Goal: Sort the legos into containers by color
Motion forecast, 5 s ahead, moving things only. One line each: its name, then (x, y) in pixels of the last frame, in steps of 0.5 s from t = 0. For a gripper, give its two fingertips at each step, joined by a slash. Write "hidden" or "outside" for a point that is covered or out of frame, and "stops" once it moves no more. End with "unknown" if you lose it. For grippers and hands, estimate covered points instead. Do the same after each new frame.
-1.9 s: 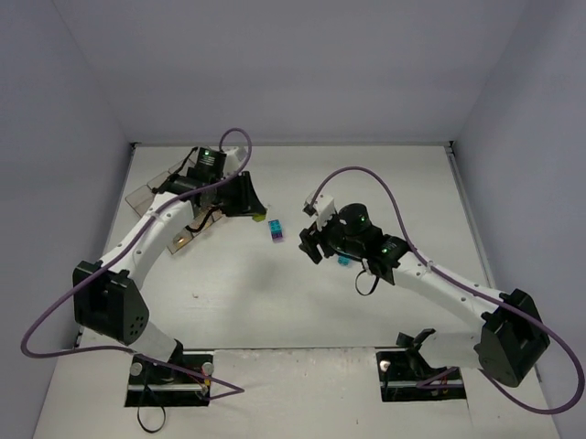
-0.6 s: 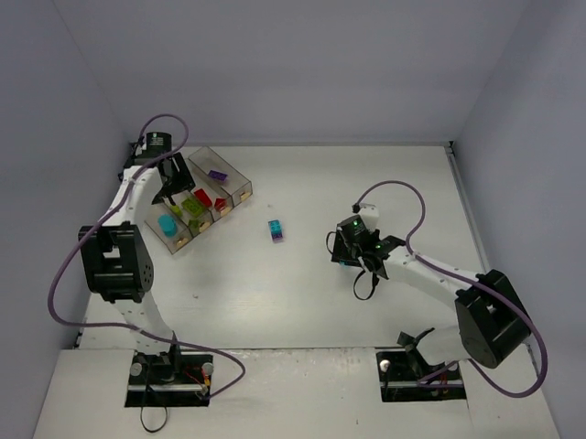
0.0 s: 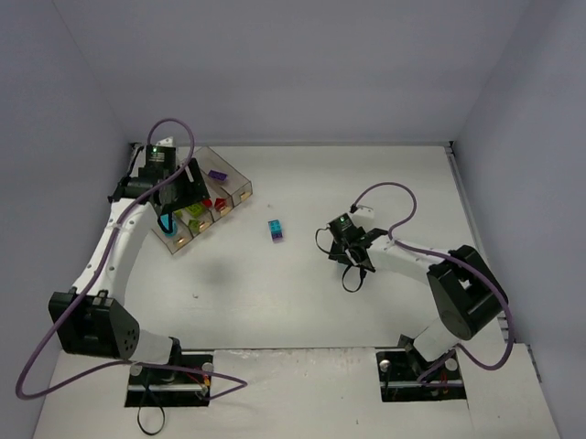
rounded purple piece: hidden hidden hidden (294, 243) (295, 243) (295, 243) (295, 243) (274, 218) (238, 180) (235, 180) (237, 185)
small teal brick: hidden hidden hidden hidden hidden hidden hidden hidden (308, 253) (304, 246) (299, 239)
robot's left gripper: (180, 205)/(206, 196) (215, 218)/(241, 212) (276, 232)/(297, 231) (286, 235)/(299, 233) (290, 237)/(297, 236) (288, 237)/(303, 236) (293, 237)/(301, 236) (280, 228)/(287, 226) (229, 175)/(238, 172) (220, 176)/(229, 173) (213, 177)/(234, 170)
robot's right gripper: (337, 255)/(352, 259) (324, 255)/(335, 254) (301, 254)/(308, 245) (297, 254)/(304, 244) (298, 256)/(304, 246) (299, 254)/(305, 244) (299, 253)/(305, 244) (306, 256)/(312, 247) (305, 255)/(311, 246) (302, 250)/(309, 241) (298, 243)/(305, 233)

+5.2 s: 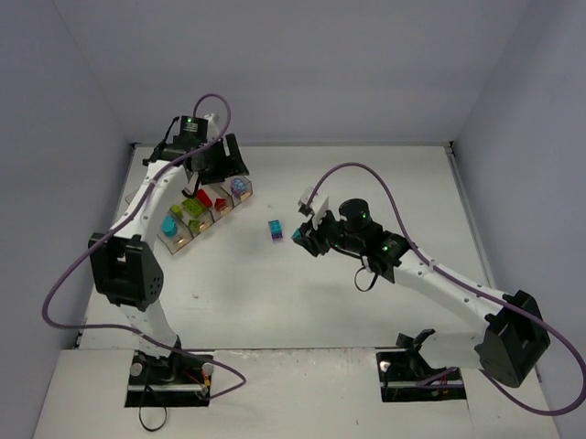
small teal brick: (298, 236) (293, 237) (292, 237) (292, 239) (254, 228) (186, 216) (162, 226) (168, 238) stops
long purple brick: (276, 232) (276, 232) (276, 232) (276, 232) (276, 232) (276, 232) (276, 232) (276, 232) (275, 230) (274, 228) (273, 219)
robot's left gripper: (226, 180)/(248, 173) (272, 230)/(292, 228) (280, 233)/(299, 231) (291, 237)/(297, 236) (269, 229)/(277, 228) (160, 216)/(168, 211) (152, 229)/(164, 222) (149, 221)/(169, 208) (167, 228)/(192, 215) (178, 236)/(203, 225) (210, 218)/(230, 213)
robot's right gripper: (294, 239)/(300, 229) (290, 240)/(294, 228) (289, 241)/(293, 230) (290, 243)/(293, 231) (287, 250)/(302, 217) (291, 241)/(312, 225) (292, 242)/(311, 232) (282, 232)/(299, 225) (267, 224)/(287, 219) (273, 228)/(282, 225) (272, 214)/(280, 207)

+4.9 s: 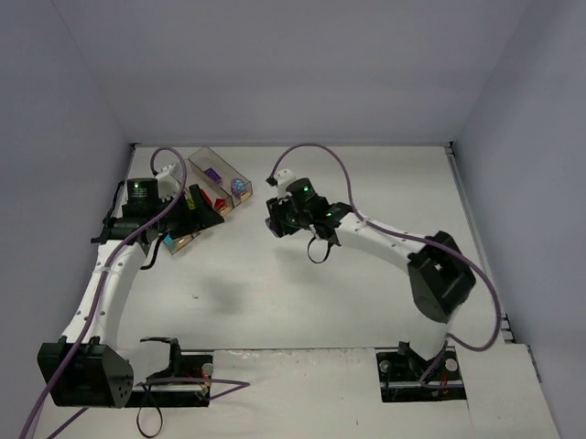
square teal brick: hidden (278, 219) (285, 224) (289, 224) (291, 220) (294, 213) (296, 207) (305, 225) (308, 231) (304, 231) (297, 232)
long purple brick: (274, 227) (277, 223) (283, 229) (287, 229) (290, 226) (290, 227) (288, 234) (244, 182) (230, 177) (228, 183) hidden
robot's left gripper: (201, 226)/(223, 219) (240, 203)/(258, 200) (265, 221)/(281, 213) (276, 221)/(288, 213) (282, 218)/(294, 210) (288, 212)/(293, 209) (286, 226)/(290, 224) (234, 173)/(238, 171) (223, 168)/(228, 166) (210, 171)/(233, 162) (269, 202)/(293, 200)
robot's right gripper: (272, 225)/(281, 220) (278, 229)/(283, 219) (283, 230)/(287, 220) (287, 228)/(292, 218) (289, 226)/(295, 217) (290, 221)/(297, 214) (290, 209)/(298, 201) (304, 232)/(312, 225) (304, 235)/(312, 228) (301, 237)/(309, 230) (293, 237)/(298, 226)

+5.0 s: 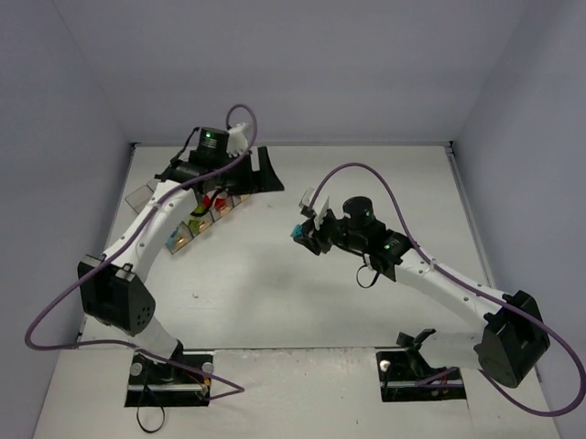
square teal brick: (298, 231) (291, 236) (290, 240) (207, 219) (163, 217) (155, 210) hidden hidden hidden hidden (154, 208)
red brick: hidden hidden hidden hidden (342, 231) (342, 231) (342, 231) (329, 237) (294, 262) stops
long teal brick: hidden hidden hidden hidden hidden (348, 232) (348, 232) (336, 238) (303, 260) stops
rounded lime green brick: hidden hidden hidden hidden hidden (355, 235) (355, 235) (344, 241) (311, 261) stops
robot's left gripper: (259, 191)/(283, 188) (286, 233)/(303, 233) (294, 236)/(300, 236) (209, 213)/(216, 210) (149, 214)/(156, 209) (145, 215)/(167, 201) (190, 209)/(216, 199) (193, 228)/(219, 219) (198, 233)/(224, 225) (210, 236)/(236, 232) (264, 238)/(286, 252)
robot's right gripper: (294, 238)/(299, 228) (289, 239)/(293, 228) (291, 245)/(297, 228) (298, 232)/(321, 213) (323, 226)/(351, 222) (336, 230)/(364, 231) (343, 224)/(367, 222) (325, 239)/(345, 233) (293, 265)/(314, 253) (302, 258)/(319, 239) (330, 247)/(354, 241)

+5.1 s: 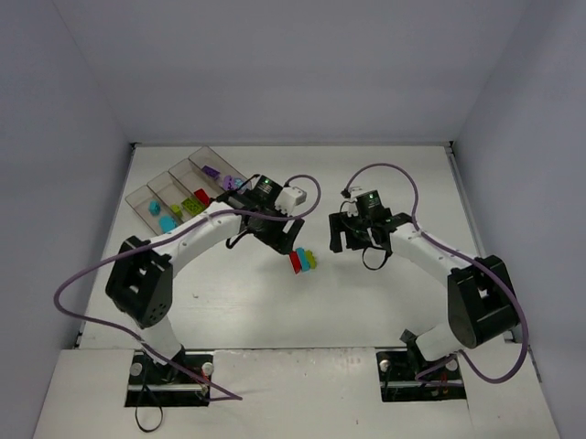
red brick: (295, 262) (295, 262) (295, 262) hidden hidden hidden hidden (306, 229) (308, 226) (307, 227) (291, 220)
long teal brick: (303, 260) (303, 260) (303, 260) hidden hidden (303, 240) (303, 240) (311, 232) (345, 227) (355, 229) (355, 230)
rounded lime green brick: (310, 260) (310, 260) (310, 259) (306, 258) (307, 245) (309, 237) (309, 236) (318, 233) (351, 229) (362, 231) (361, 232)
robot's left gripper: (269, 238)/(290, 252) (282, 250)/(298, 267) (288, 251)/(302, 270) (285, 253)/(297, 269) (287, 232)/(302, 248) (285, 232)/(300, 248) (285, 234)/(298, 247) (275, 229)/(299, 248) (297, 215)/(323, 228) (296, 228)/(313, 234) (271, 212)/(280, 214)
robot's right gripper: (331, 247)/(355, 243) (336, 251)/(360, 249) (336, 252)/(359, 251) (330, 250)/(351, 249) (302, 231)/(319, 231) (294, 230)/(307, 231) (298, 228)/(306, 228) (313, 227)/(321, 228) (351, 222)/(361, 224) (358, 225)/(367, 227) (356, 227)/(366, 228)

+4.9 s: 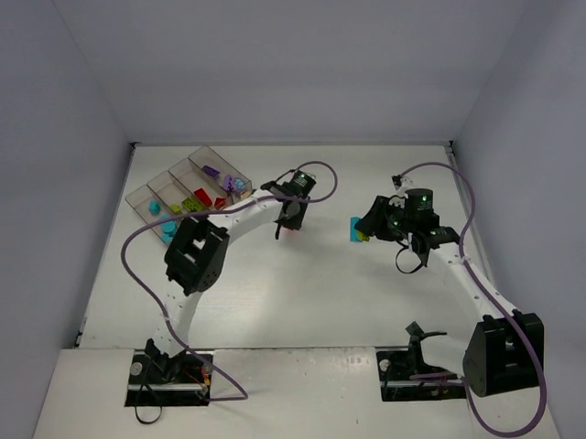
red brick: (291, 220) hidden (213, 196) (213, 196) hidden hidden (213, 196) (213, 196) (213, 196) hidden hidden
long teal brick: (355, 230) (352, 230) (346, 229) (323, 227) (306, 227) (297, 230) (296, 232) (296, 232) (294, 233) (270, 229) (203, 223)
rounded lime green brick: (362, 232) (359, 233) (353, 231) (331, 228) (314, 226) (305, 227) (304, 229) stops
robot's left gripper: (284, 223)/(292, 226) (207, 181)/(216, 180) (201, 191)/(218, 188) (222, 192)/(243, 188) (267, 209)/(286, 208) (279, 218)/(298, 213) (289, 225)/(300, 221) (293, 222)/(298, 220) (293, 222)/(298, 220) (275, 229)/(280, 227) (166, 208)/(171, 204)
robot's right gripper: (357, 226)/(366, 228) (353, 227)/(362, 228) (350, 226)/(359, 226) (325, 223)/(333, 220) (308, 225)/(312, 217) (296, 230)/(300, 221) (297, 232)/(302, 223) (298, 232)/(304, 223) (301, 232)/(307, 223) stops

